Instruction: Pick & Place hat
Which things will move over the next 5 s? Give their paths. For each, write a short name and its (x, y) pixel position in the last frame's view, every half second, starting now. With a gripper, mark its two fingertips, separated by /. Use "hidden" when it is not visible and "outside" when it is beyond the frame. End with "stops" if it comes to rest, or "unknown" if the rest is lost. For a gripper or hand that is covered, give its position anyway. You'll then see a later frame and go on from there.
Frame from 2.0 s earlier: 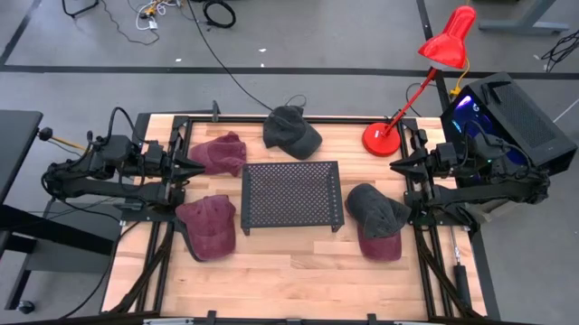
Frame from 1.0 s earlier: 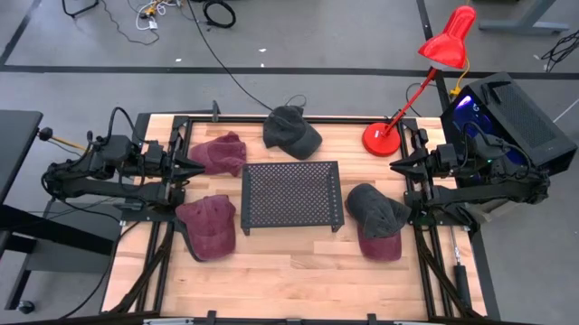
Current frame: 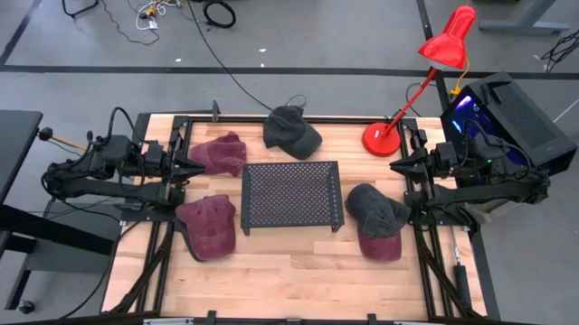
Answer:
robot's right gripper: (389, 168)/(389, 165) (389, 168)/(389, 165) (389, 168)/(389, 165) (389, 163)/(389, 160) (388, 164)/(387, 161) (388, 164)/(387, 162) (385, 169)/(384, 166) (383, 176)/(382, 174) (381, 191)/(380, 188) (383, 205)/(382, 203) (380, 209)/(379, 206)

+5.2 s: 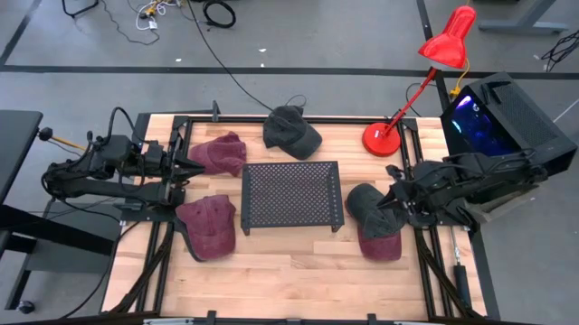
robot's right gripper: (378, 209)/(377, 207) (379, 207)/(378, 204) (387, 205)/(386, 203) (397, 211)/(394, 206) (395, 211)/(390, 201) (405, 224)/(399, 214) (404, 240)/(398, 230) (400, 240)/(394, 230) (399, 240)/(393, 230) stops

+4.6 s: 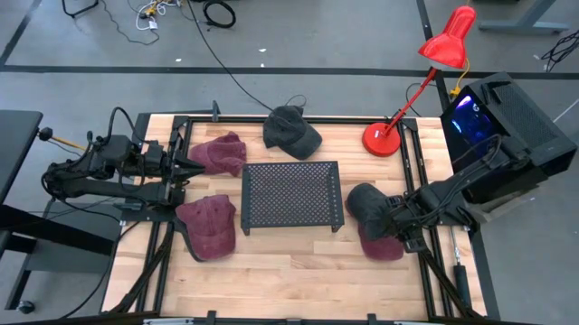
dark gray baseball cap: (376, 210) (376, 210) (376, 210) (376, 210) (376, 208) (375, 203) (375, 197) (374, 188) (366, 171) (354, 162) (331, 162)
robot's right gripper: (397, 238)/(393, 228) (395, 237)/(392, 227) (393, 233)/(392, 228) (393, 232)/(393, 232) (394, 227)/(394, 227) (394, 208)/(394, 208) (391, 189)/(391, 189) (390, 173)/(390, 173) (387, 151)/(387, 151) (367, 145)/(367, 145) (335, 143)/(335, 143)

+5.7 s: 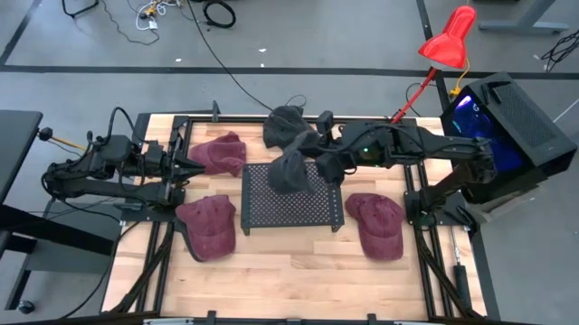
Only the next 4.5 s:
dark gray baseball cap: (293, 167) (277, 174) (264, 182) (262, 185) (262, 187) (268, 185) (267, 190) stops
robot's right gripper: (300, 150)/(300, 150) (281, 158)/(281, 158) (269, 162)/(269, 162) (265, 167)/(265, 167) (270, 174)/(270, 174) (283, 180)/(283, 180) (285, 184)/(285, 184) (289, 185)/(289, 185) (292, 187)/(291, 187) (301, 194)/(296, 185)

